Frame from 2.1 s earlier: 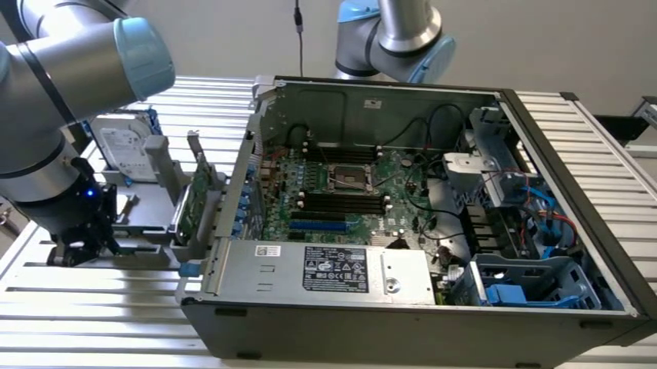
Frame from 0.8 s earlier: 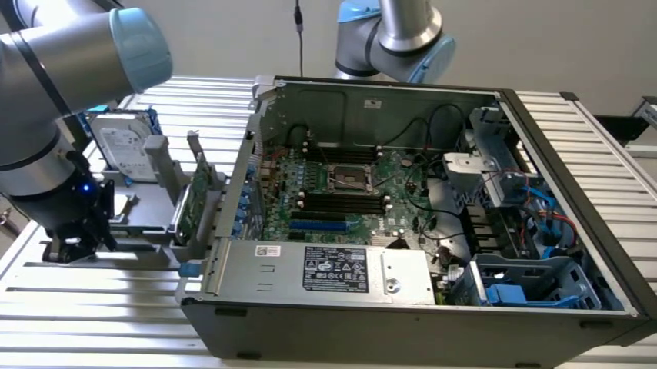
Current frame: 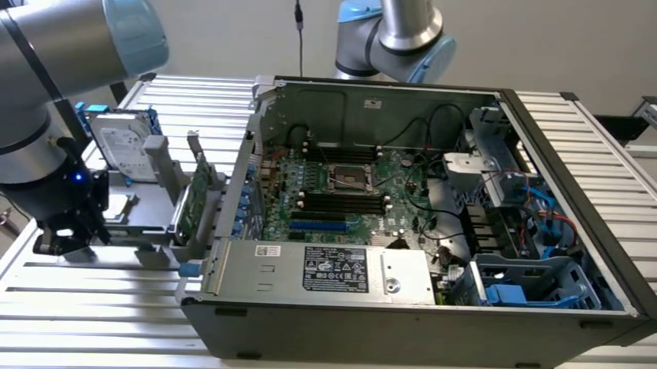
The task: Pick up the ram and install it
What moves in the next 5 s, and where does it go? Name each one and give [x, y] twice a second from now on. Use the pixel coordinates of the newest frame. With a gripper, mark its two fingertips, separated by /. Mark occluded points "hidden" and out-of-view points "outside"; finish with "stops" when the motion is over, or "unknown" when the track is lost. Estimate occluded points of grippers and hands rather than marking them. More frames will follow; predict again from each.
green RAM stick: [103, 240] [98, 233] [93, 226] [88, 220] [84, 212] [81, 202] [80, 191] [81, 178] [85, 167] [94, 159] [110, 154]
gripper: [102, 243]/[100, 245] [97, 237]/[96, 239] [93, 231]/[91, 234] [86, 223]/[85, 225] [79, 212]/[78, 214] [75, 201]/[74, 203] [76, 190]/[75, 193] [79, 178]/[77, 180] [79, 164]/[77, 167] [91, 155]/[90, 158] [110, 151]/[108, 153]

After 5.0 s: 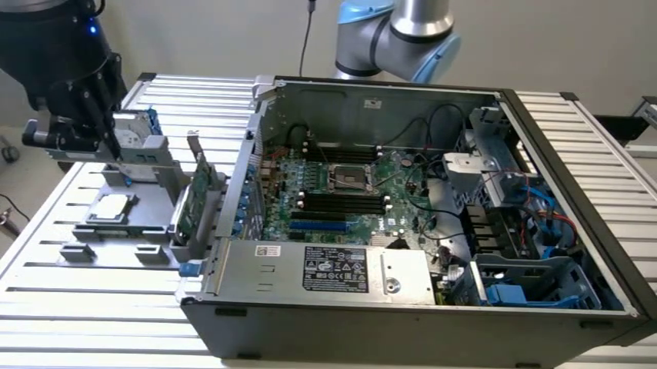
green RAM stick: [110, 154] [130, 152] [151, 150] [170, 149] [190, 148] [210, 147] [231, 147] [252, 147] [272, 149] [291, 149] [306, 148]
gripper: [110, 151]/[108, 153] [130, 148]/[129, 150] [150, 146]/[149, 148] [170, 144]/[169, 147] [191, 143]/[190, 146] [211, 143]/[210, 145] [231, 143]/[230, 146] [251, 144]/[250, 146] [271, 145]/[270, 148] [291, 147]/[291, 150] [305, 145]/[305, 147]

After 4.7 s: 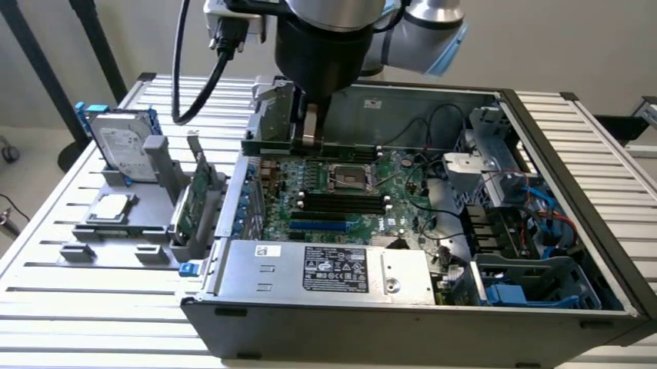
green RAM stick: [299, 150] [309, 146] [315, 141] [324, 137] [331, 135] [336, 135] [339, 139] [343, 144] [345, 148] [346, 151] [347, 155]
gripper: [298, 147]/[298, 149] [309, 144]/[309, 146] [315, 139]/[315, 142] [323, 135]/[323, 137] [332, 132]/[332, 133] [336, 133]/[336, 135] [340, 138]/[340, 140] [343, 143]/[343, 145] [345, 147]/[345, 149] [346, 152]/[346, 154] [348, 156]/[348, 157]

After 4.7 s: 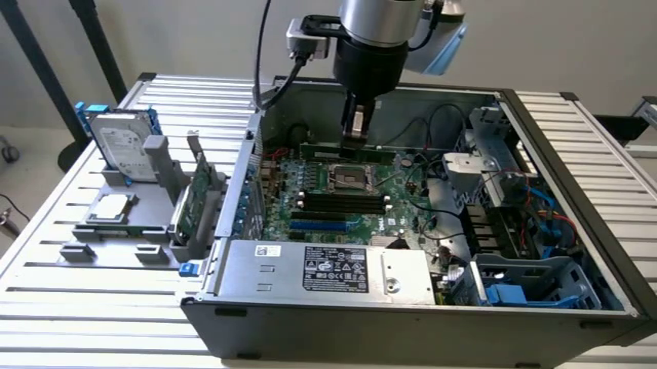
green RAM stick: [347, 153] [347, 157] [347, 161] [347, 165] [347, 169] [347, 173] [347, 177] [347, 182] [347, 187] [347, 190] [347, 193]
gripper: [347, 154]/[347, 156] [348, 156]/[348, 158] [347, 160]/[347, 161] [347, 164]/[346, 166] [347, 169]/[347, 171] [347, 174]/[347, 176] [348, 179]/[348, 180] [348, 183]/[348, 185] [347, 187]/[347, 189] [348, 190]/[348, 192] [347, 194]/[347, 196]

